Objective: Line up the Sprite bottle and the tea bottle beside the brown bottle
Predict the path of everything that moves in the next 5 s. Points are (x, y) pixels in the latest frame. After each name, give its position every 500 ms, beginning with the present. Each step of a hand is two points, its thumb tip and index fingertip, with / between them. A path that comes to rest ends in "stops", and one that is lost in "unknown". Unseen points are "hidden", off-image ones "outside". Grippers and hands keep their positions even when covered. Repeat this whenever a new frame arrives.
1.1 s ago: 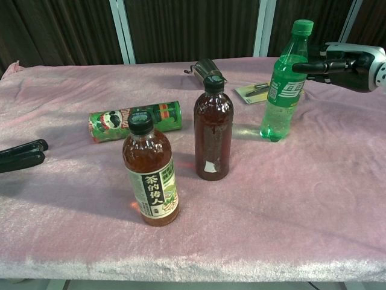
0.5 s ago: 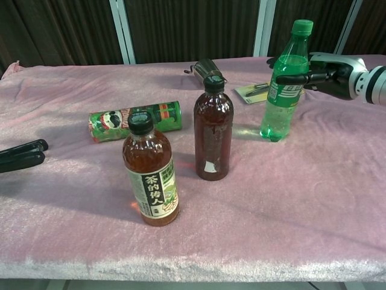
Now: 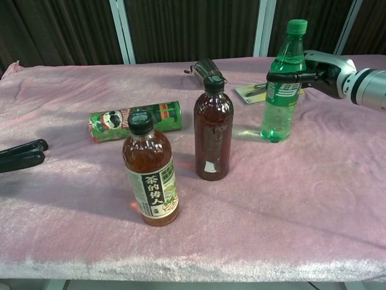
green Sprite bottle: (283, 86) (288, 72) (258, 106) (260, 109) (259, 109) (255, 110) (257, 113) (260, 115) stops
right robot hand: (267, 77)/(271, 67) (271, 59)/(270, 56) (237, 96)/(238, 86) (238, 102)/(239, 91) (237, 105)/(238, 93) (234, 106)/(235, 94) (237, 111)/(233, 97) (245, 114)/(232, 80) (277, 118)/(257, 51) (316, 126)/(288, 46) outside

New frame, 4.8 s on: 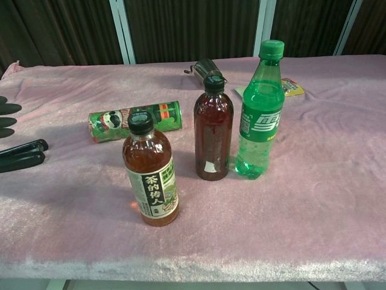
labelled tea bottle: (151, 171) (151, 171) (151, 171) (151, 172) (152, 168) (136, 131) (152, 110) (166, 121) (170, 132) (170, 135) (165, 136)
left robot hand: (0, 178)/(7, 100) (51, 194)/(77, 111) (110, 198)/(135, 128) (139, 191)/(149, 142) (144, 180)/(151, 134) (129, 144)/(131, 102) (148, 120)/(150, 84) (162, 130)/(164, 95) (166, 141)/(169, 104) (165, 145)/(169, 106) (153, 139)/(162, 93)

